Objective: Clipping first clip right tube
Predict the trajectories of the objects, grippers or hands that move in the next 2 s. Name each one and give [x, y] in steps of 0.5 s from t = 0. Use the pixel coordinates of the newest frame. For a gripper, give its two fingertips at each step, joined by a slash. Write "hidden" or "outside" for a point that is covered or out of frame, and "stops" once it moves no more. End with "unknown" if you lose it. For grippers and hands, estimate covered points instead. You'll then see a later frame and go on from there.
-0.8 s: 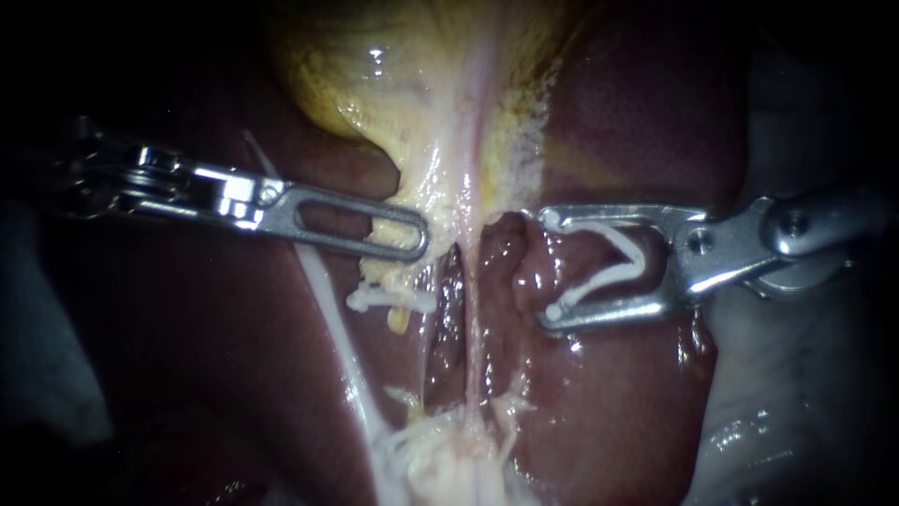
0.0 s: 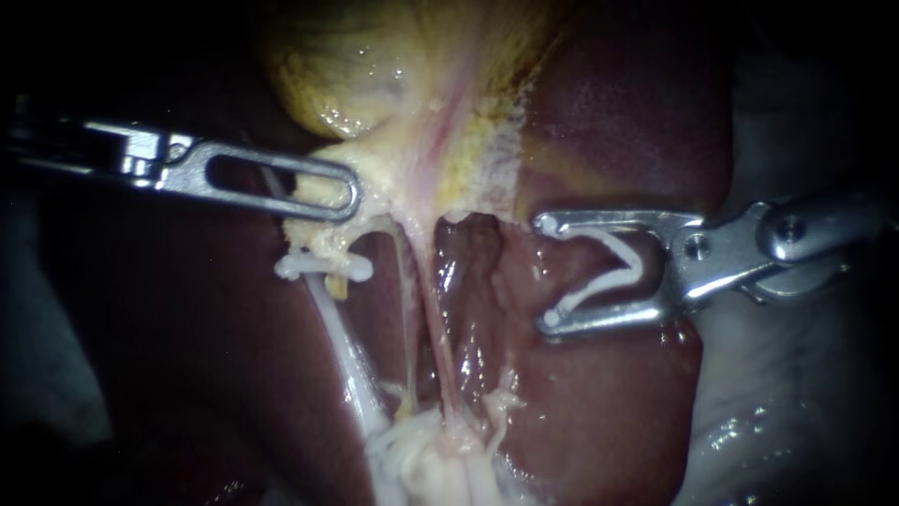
white surgical clip: [594, 268] [526, 342] [487, 380] [468, 394] [449, 409]
right gripper: [534, 222]/[538, 327] [478, 302]/[477, 392] [442, 351]/[440, 419] [420, 378]/[420, 423] [399, 405]/[400, 426]

